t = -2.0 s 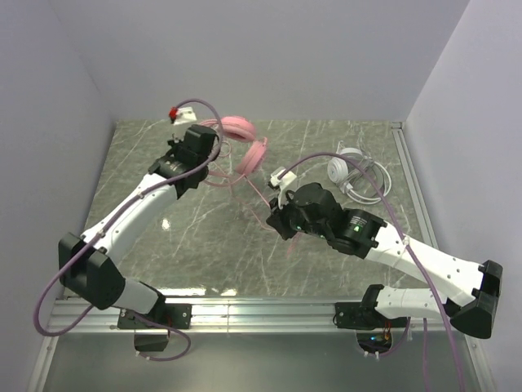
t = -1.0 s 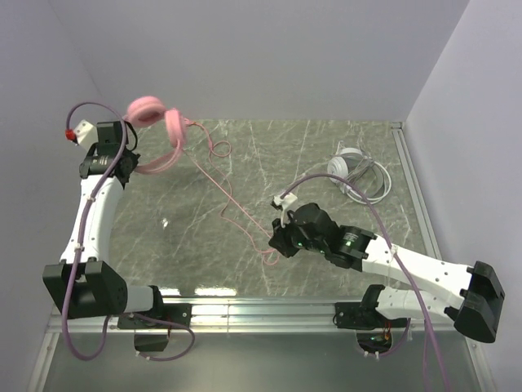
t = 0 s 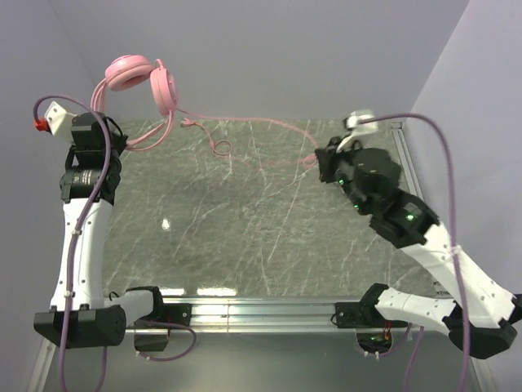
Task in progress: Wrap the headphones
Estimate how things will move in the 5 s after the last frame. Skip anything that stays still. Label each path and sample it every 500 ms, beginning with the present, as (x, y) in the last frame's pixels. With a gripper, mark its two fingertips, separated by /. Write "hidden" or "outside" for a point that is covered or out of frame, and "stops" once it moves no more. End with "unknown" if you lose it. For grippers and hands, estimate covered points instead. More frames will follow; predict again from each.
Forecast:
pink headphones: (139, 98) (124, 88) (136, 83) (147, 83) (158, 84) (166, 89) (175, 95) (183, 97) (198, 106) (213, 114) (216, 120)
left gripper: (124, 136)/(126, 144) (114, 134)/(115, 142) (121, 128)/(121, 135) (130, 122)/(128, 133) (138, 117)/(134, 133) (146, 121)/(142, 138) (158, 126)/(150, 143) (164, 127)/(157, 143) (174, 133)/(169, 145) (184, 138)/(182, 148) (185, 142)/(184, 151)
right gripper: (316, 154)/(319, 160) (291, 190)/(295, 202) (297, 191)/(310, 213) (263, 173)/(261, 191) (230, 153)/(214, 169) (204, 125)/(191, 144) (190, 131)/(181, 145) (190, 149)/(189, 154) (210, 188)/(211, 193) (231, 228)/(233, 232) (239, 245)/(242, 249)

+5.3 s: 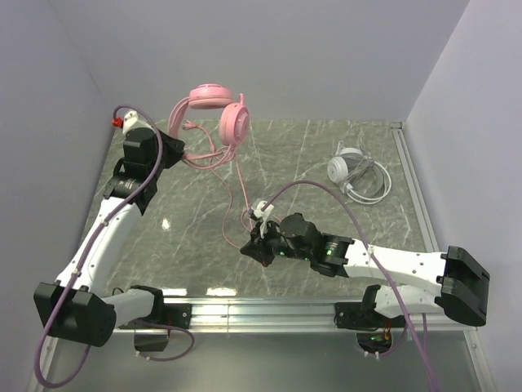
pink headphones: (214, 122) (222, 144) (231, 166) (239, 187) (242, 199) (248, 210) (253, 220) (259, 231) (260, 242) (263, 233) (270, 203)
left gripper: (184, 144)/(183, 153) (192, 156)/(193, 164) (201, 168)/(202, 175) (209, 179)/(211, 185) (210, 184)/(211, 190) (215, 188)/(213, 195) (223, 193)/(220, 200) (236, 195)/(231, 202) (245, 198)/(240, 204) (249, 191)/(245, 197) (248, 172)/(244, 178)
right gripper: (241, 249)/(244, 253) (247, 242)/(251, 246) (254, 234)/(257, 239) (262, 225)/(265, 229) (272, 205)/(275, 209) (279, 186)/(282, 190) (283, 180)/(285, 184) (289, 181)/(292, 185) (295, 177)/(297, 181) (292, 178)/(293, 182) (292, 191)/(293, 196)

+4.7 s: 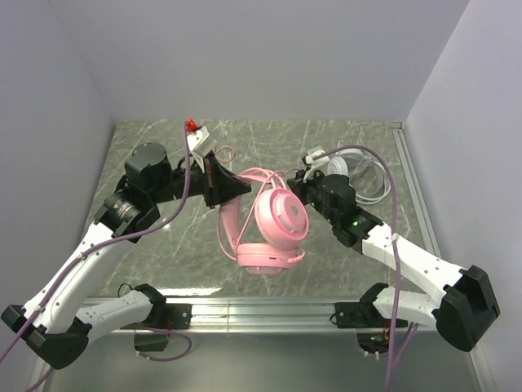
pink headphones: (265, 224) (273, 188) (274, 161) (268, 136) (255, 127) (237, 130) (224, 137) (236, 159) (248, 182) (253, 198) (257, 214)
left gripper: (250, 185)/(246, 192) (246, 162)/(242, 169) (237, 146)/(233, 154) (227, 136)/(224, 145) (215, 135)/(213, 144) (203, 140)/(202, 149) (193, 147)/(194, 155) (205, 160)/(204, 167) (216, 173)/(214, 180) (224, 183)/(221, 190) (230, 191)/(227, 198)
right gripper: (288, 180)/(290, 185) (294, 198)/(296, 203) (275, 208)/(277, 212) (264, 214)/(267, 219) (259, 225)/(262, 229) (258, 237)/(261, 242) (259, 245)/(262, 249) (272, 225)/(275, 229) (286, 205)/(289, 209) (293, 195)/(295, 199) (295, 187)/(297, 191)

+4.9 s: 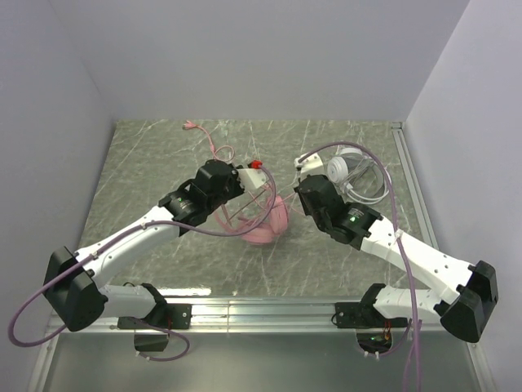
pink headphones: (256, 214) (260, 216) (268, 209) (279, 187) (288, 167) (282, 146) (276, 137) (273, 141) (272, 138) (270, 131) (268, 123)
left gripper: (230, 192)/(227, 198) (232, 186)/(228, 194) (236, 179)/(231, 186) (242, 168)/(237, 175) (246, 157)/(242, 164) (242, 145)/(238, 153) (238, 141)/(234, 148) (236, 142)/(232, 149) (234, 139)/(230, 147) (232, 133)/(228, 142) (229, 127)/(225, 135)
right gripper: (294, 189)/(297, 193) (297, 178)/(299, 182) (296, 176)/(298, 181) (297, 187)/(298, 192) (278, 197)/(281, 202) (266, 200)/(269, 204) (255, 209)/(257, 213) (250, 220)/(253, 224) (254, 227)/(257, 231) (257, 234)/(259, 238) (257, 243)/(259, 247)

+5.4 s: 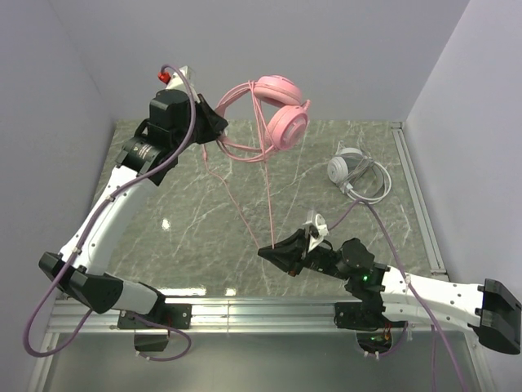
pink headphones: (266, 117) (265, 122) (260, 146) (257, 170) (257, 187) (261, 200) (263, 205) (265, 209) (267, 214) (264, 231) (264, 243)
left gripper: (228, 122)/(223, 130) (227, 126)/(224, 134) (225, 149)/(224, 156) (228, 165)/(226, 172) (232, 175)/(229, 181) (236, 183)/(232, 190) (235, 187)/(231, 194) (237, 190)/(232, 197) (237, 193)/(232, 200) (237, 202)/(232, 208) (241, 206)/(234, 213)
right gripper: (258, 251)/(259, 255) (262, 255)/(264, 259) (273, 239)/(276, 243) (286, 227)/(288, 231) (293, 217)/(296, 221) (296, 202)/(298, 206) (295, 193)/(297, 197) (292, 189)/(295, 193) (293, 183)/(295, 187) (303, 173)/(306, 178) (315, 163)/(316, 180)

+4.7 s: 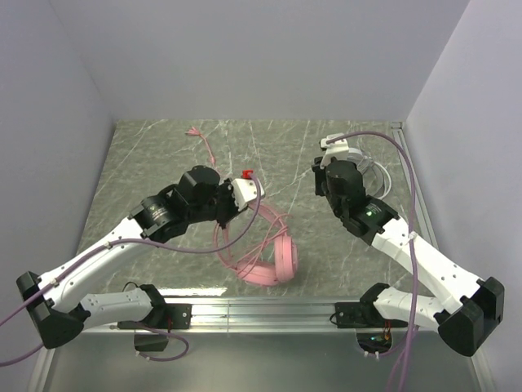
pink headphones: (261, 247) (267, 241) (273, 223) (275, 212) (278, 200) (282, 192) (290, 186) (302, 184) (306, 180) stops
left gripper: (238, 208)/(232, 215) (243, 204)/(236, 211) (242, 187)/(237, 195) (243, 180)/(237, 188) (244, 171)/(239, 178) (247, 164)/(242, 170) (254, 157)/(249, 164) (268, 155)/(262, 162) (269, 152)/(263, 160) stops
right gripper: (313, 166)/(316, 171) (317, 160)/(316, 187) (316, 171)/(314, 196) (311, 188)/(313, 209) (291, 194)/(300, 214) (285, 190)/(286, 207) (291, 174)/(269, 189) (287, 172)/(270, 188) (271, 155)/(259, 174) (262, 156)/(256, 164) (259, 167)/(259, 171)

